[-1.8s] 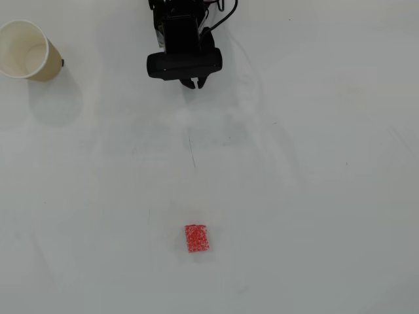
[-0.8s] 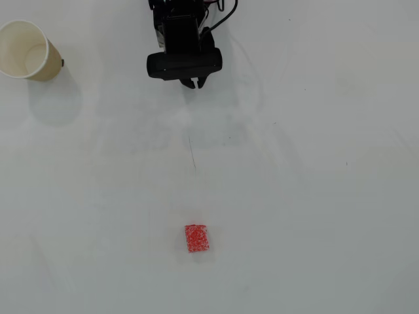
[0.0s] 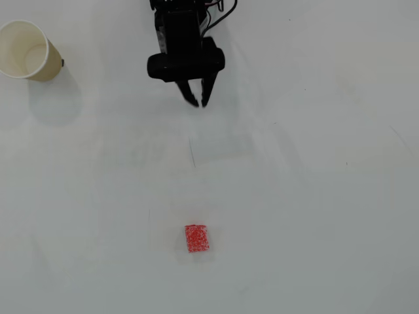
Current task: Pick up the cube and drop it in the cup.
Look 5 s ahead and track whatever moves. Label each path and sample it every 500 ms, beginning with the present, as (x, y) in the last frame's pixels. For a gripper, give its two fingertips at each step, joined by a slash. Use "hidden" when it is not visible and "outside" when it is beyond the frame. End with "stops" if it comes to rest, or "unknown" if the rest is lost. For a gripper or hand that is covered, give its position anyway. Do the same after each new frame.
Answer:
gripper: (201, 109)/(201, 109) (195, 130)/(195, 130) (189, 130)/(189, 130) (190, 131)/(149, 134) (198, 131)/(151, 137) (202, 158)/(156, 167) (201, 188)/(155, 195) (215, 200)/(168, 211) (219, 207)/(173, 218) (214, 214)/(169, 225) (215, 226)/(170, 236)

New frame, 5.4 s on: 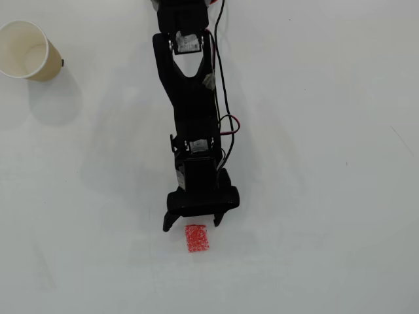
red speckled cube: (196, 238) (196, 238) (196, 238) (194, 239) (194, 239) (194, 239) (197, 238) (199, 236) (198, 228) (199, 215) (193, 195)
gripper: (215, 229)/(171, 239) (211, 232)/(166, 241) (206, 237)/(159, 245) (205, 235)/(160, 243) (205, 238)/(160, 246) (206, 238)/(160, 246) (206, 241)/(186, 244) (206, 240)/(192, 242) (205, 228)/(191, 231) (210, 223)/(195, 226) (208, 206)/(191, 208)

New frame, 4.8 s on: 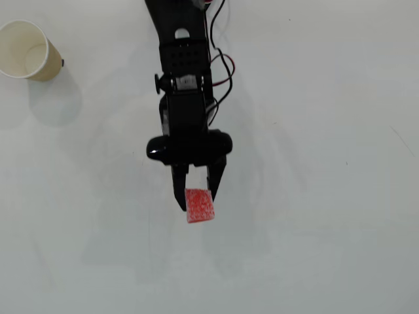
red speckled cube: (200, 205) (182, 179) (119, 139) (61, 100) (19, 53) (10, 29) (22, 34) (22, 39) (14, 40) (15, 42) (16, 43)
gripper: (208, 214)/(192, 216) (192, 191)/(174, 192) (126, 155)/(108, 151) (59, 118)/(43, 108) (17, 70)/(5, 55) (8, 43)/outside (28, 46)/(19, 33) (26, 52)/(17, 39) (10, 53)/(1, 40) (21, 54)/(12, 41) (23, 54)/(14, 42)

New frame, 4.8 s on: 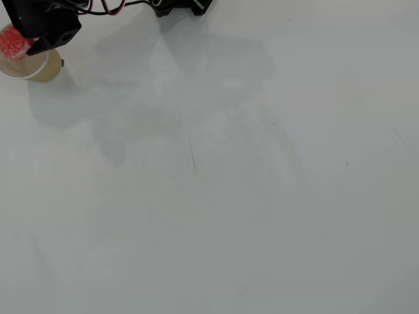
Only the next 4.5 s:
red speckled cube: (16, 43) (16, 43) (20, 46) (35, 58) stops
gripper: (22, 54)/(14, 42) (25, 54)/(16, 42) (18, 55)/(1, 31) (18, 53)/outside (17, 54)/outside (10, 78)/(5, 72) (55, 124)/(55, 124) (163, 143)/(163, 143) (199, 120)/(199, 120) (199, 95)/(199, 95)

